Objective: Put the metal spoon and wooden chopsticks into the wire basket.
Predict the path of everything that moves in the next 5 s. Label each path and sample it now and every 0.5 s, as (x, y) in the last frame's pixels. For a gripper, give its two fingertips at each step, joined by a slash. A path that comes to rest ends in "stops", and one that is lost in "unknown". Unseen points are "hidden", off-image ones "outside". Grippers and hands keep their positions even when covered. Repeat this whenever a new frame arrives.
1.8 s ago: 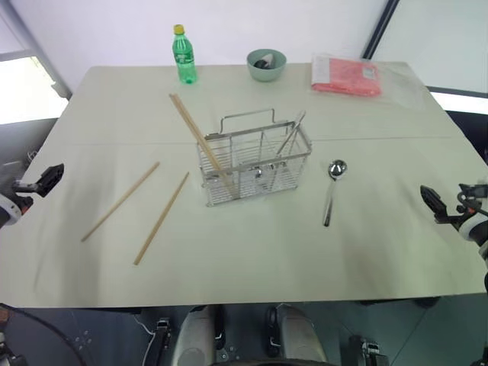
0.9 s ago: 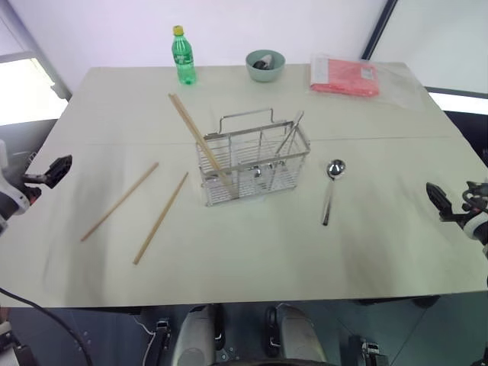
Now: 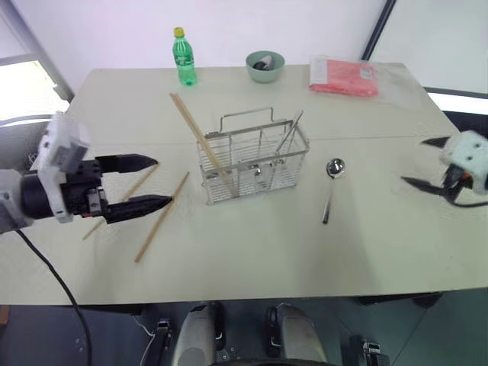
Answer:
metal spoon: (332, 190) (329, 187) (326, 186) (324, 185) (321, 184) (330, 188) (326, 76) (280, 56) (269, 96) (264, 122) (261, 140)
wooden chopstick: (120, 201) (117, 201) (116, 202) (114, 202) (114, 203) (111, 204) (105, 207) stops
wooden chopstick: (161, 219) (159, 218) (157, 218) (156, 217) (155, 217) (152, 218) (147, 221) stops
left gripper: (173, 199)/(159, 162) (207, 222)/(201, 177) (209, 213)/(200, 169) (211, 205)/(199, 162) (211, 195)/(197, 154) (207, 178)/(192, 136) (199, 153)/(184, 116) (198, 149)/(183, 113) (196, 145)/(180, 108) (182, 130)/(161, 98) (163, 119)/(136, 94)
right gripper: (401, 178)/(420, 143) (380, 193)/(358, 165) (356, 190)/(344, 168) (332, 187)/(329, 170) (317, 185)/(320, 177) (328, 190)/(331, 184) (324, 77)/(326, 71) (277, 62)/(280, 56) (266, 93)/(269, 84) (310, 69)/(309, 51) (356, 51)/(351, 27)

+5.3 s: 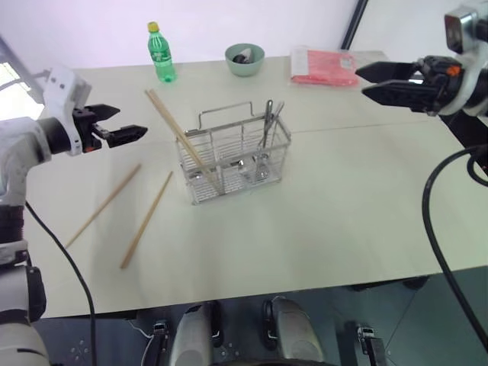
wooden chopstick: (104, 207) (102, 206) (102, 206) (106, 201) (112, 122) (145, 68) (198, 66) (213, 102) (217, 137) stops
left gripper: (148, 129)/(120, 110) (150, 169)/(127, 153) (145, 182)/(124, 167) (140, 175)/(135, 172) (110, 80)/(107, 77) (134, 0)/(130, 0) (199, 7)/(194, 6) (225, 34)/(212, 31) (190, 17)/(158, 16) (132, 57)/(99, 54) (152, 159)/(124, 149)
right gripper: (361, 91)/(355, 72) (366, 112)/(361, 91) (371, 123)/(367, 101) (373, 121)/(369, 101) (374, 119)/(370, 100) (375, 118)/(371, 99) (383, 114)/(378, 96) (393, 97)/(384, 84) (396, 75)/(383, 70) (374, 92)/(363, 79) (343, 132)/(339, 103)

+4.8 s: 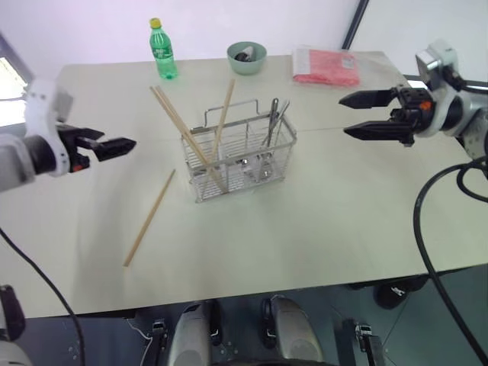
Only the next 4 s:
wooden chopstick: (149, 218) (149, 218) (152, 217) (133, 207) (134, 133) (136, 59) (200, 71) (220, 110) (227, 145)
left gripper: (136, 143)/(105, 134) (176, 184)/(151, 170) (179, 179)/(165, 172) (165, 170)/(160, 168) (138, 85)/(133, 84) (111, 0)/(106, 0) (197, 0)/(191, 0) (216, 14)/(196, 5) (204, 60)/(175, 32)
right gripper: (343, 130)/(339, 101) (343, 135)/(339, 105) (342, 133)/(339, 104) (345, 120)/(339, 92) (350, 110)/(344, 84) (356, 100)/(348, 76) (370, 91)/(361, 70) (371, 108)/(365, 85) (365, 145)/(364, 117)

